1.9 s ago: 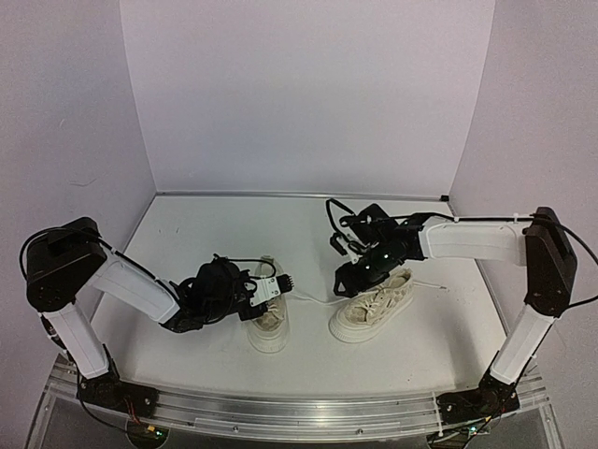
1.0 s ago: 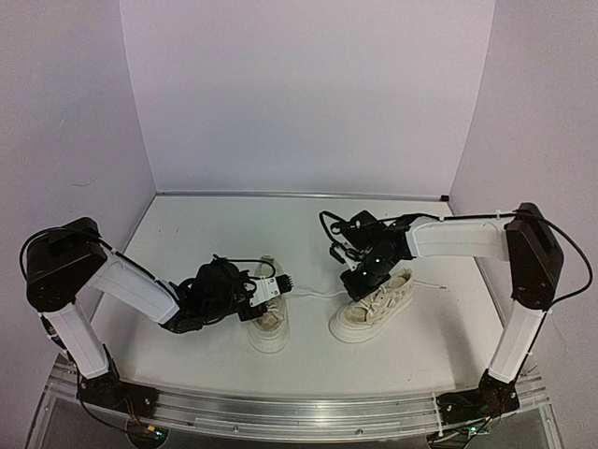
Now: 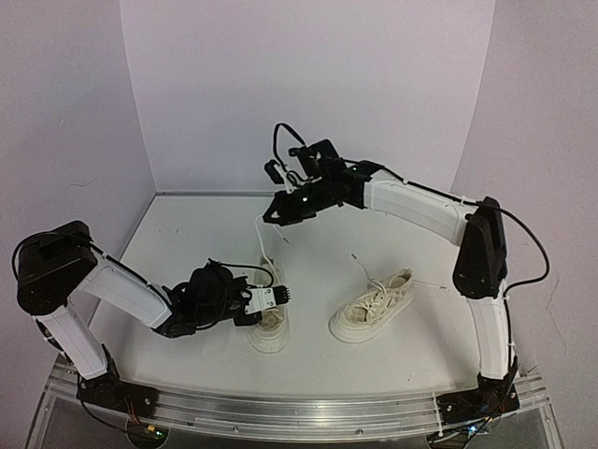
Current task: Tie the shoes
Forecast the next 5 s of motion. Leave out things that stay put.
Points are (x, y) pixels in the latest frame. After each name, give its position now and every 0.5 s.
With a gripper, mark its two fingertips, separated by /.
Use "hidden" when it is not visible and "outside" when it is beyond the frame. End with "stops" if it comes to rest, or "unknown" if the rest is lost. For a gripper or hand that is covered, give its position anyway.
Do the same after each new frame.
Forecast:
white shoelace: (267, 272) (252, 280) (249, 293) (248, 305) (248, 308) (251, 306) (252, 303) (254, 301) stops
left gripper: (263, 315)/(263, 311) (263, 320)/(263, 316) (265, 322)/(265, 317) (269, 319)/(269, 315) (275, 303)/(275, 299) (280, 291)/(279, 288) (282, 290)/(281, 287) (285, 291)/(284, 288) stops
right gripper: (264, 222)/(263, 218) (214, 240)/(213, 236) (201, 256)/(199, 251) (207, 255)/(204, 250) (271, 218)/(270, 212) (297, 267)/(295, 261) (271, 333)/(271, 320) (244, 353)/(244, 338) (236, 352)/(236, 338) (236, 352)/(236, 339) (237, 353)/(237, 343)

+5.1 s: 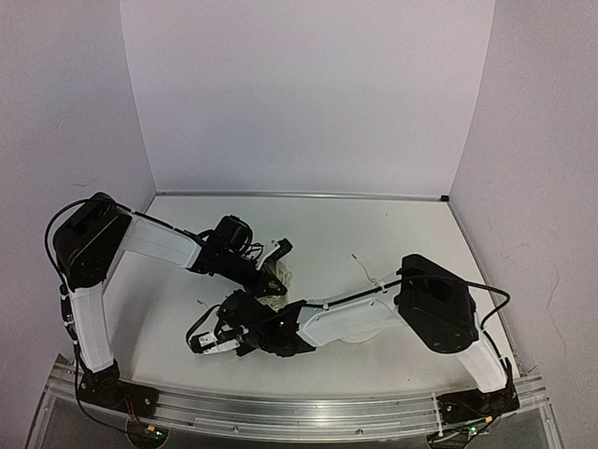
white shoelace: (258, 301) (261, 302) (261, 302) (262, 302) (262, 302) (264, 302) (268, 303) stops
right gripper: (237, 354)/(237, 343) (253, 356)/(250, 345) (245, 350)/(243, 341) (240, 348)/(238, 342) (240, 344)/(238, 340) (249, 343)/(248, 340) (262, 342)/(261, 338) (276, 337)/(275, 333) (297, 319)/(295, 314) (280, 304)/(279, 300) (246, 333)/(245, 325)

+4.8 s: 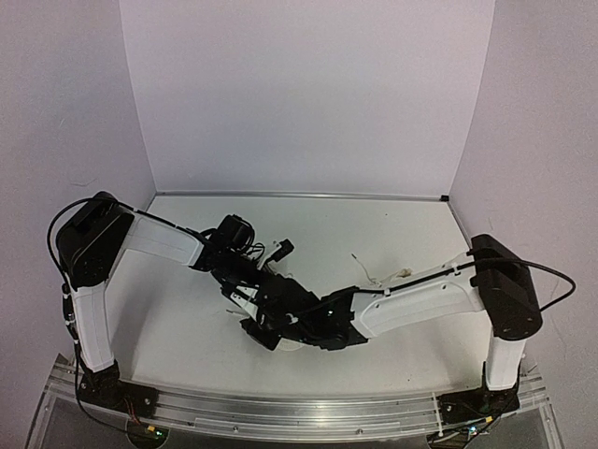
left gripper: (288, 293)/(287, 290) (288, 293)/(287, 290) (288, 293)/(287, 290) (285, 293)/(284, 290) (283, 293)/(282, 290) (281, 293)/(280, 290) (279, 293)/(278, 290) (275, 290)/(274, 288) (269, 286)/(269, 282) (263, 280)/(261, 274) (275, 273)/(275, 269)
right gripper: (243, 327)/(240, 321) (253, 343)/(256, 333) (261, 338)/(263, 332) (279, 330)/(280, 326) (294, 319)/(294, 315) (315, 306)/(314, 301) (326, 304)/(324, 299) (328, 308)/(326, 303) (326, 311)/(323, 305) (321, 315)/(318, 308) (316, 310)/(313, 303)

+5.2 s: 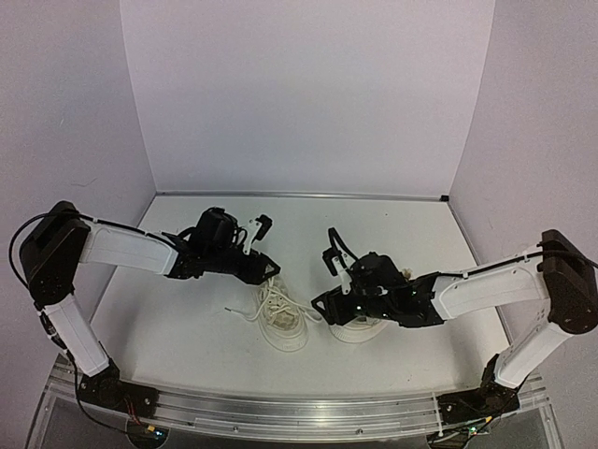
left gripper: (279, 271)/(279, 268) (282, 278)/(281, 275) (270, 277)/(270, 274) (258, 288)/(257, 284) (254, 284)/(253, 281) (252, 284)/(251, 281) (252, 286)/(252, 283) (252, 286)/(252, 283) (250, 285)/(250, 281) (241, 272)/(242, 267) (237, 272)/(237, 267)
right gripper: (314, 308)/(311, 301) (316, 308)/(313, 301) (314, 313)/(311, 308) (303, 317)/(301, 312) (294, 320)/(292, 315) (306, 319)/(303, 313) (298, 311)/(293, 304) (306, 305)/(305, 301) (303, 302)/(301, 299) (279, 295)/(276, 289) (270, 293)/(266, 288)

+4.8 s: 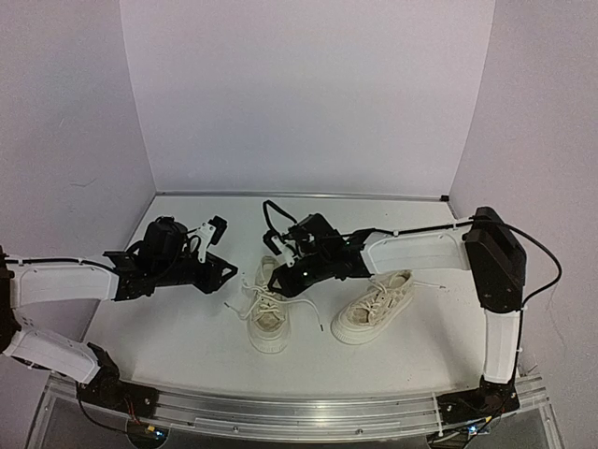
left gripper: (236, 273)/(237, 268) (237, 270)/(237, 266) (241, 284)/(236, 275) (247, 298)/(237, 287) (250, 311)/(243, 298) (254, 312)/(250, 300) (258, 312)/(256, 308) (258, 311)/(257, 306) (257, 302)/(256, 299) (259, 303)/(258, 299) (256, 294)/(254, 291)

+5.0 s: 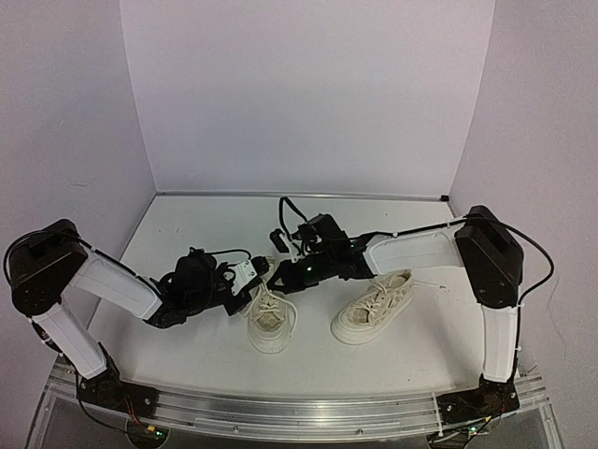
left gripper: (256, 294)/(254, 290) (264, 289)/(262, 286) stops
right gripper: (267, 288)/(266, 284) (267, 288)/(266, 284) (265, 289)/(264, 285) (278, 276)/(276, 272) (281, 275)/(279, 271) (278, 288)/(275, 283) (273, 290)/(270, 285) (270, 293)/(268, 288) stops

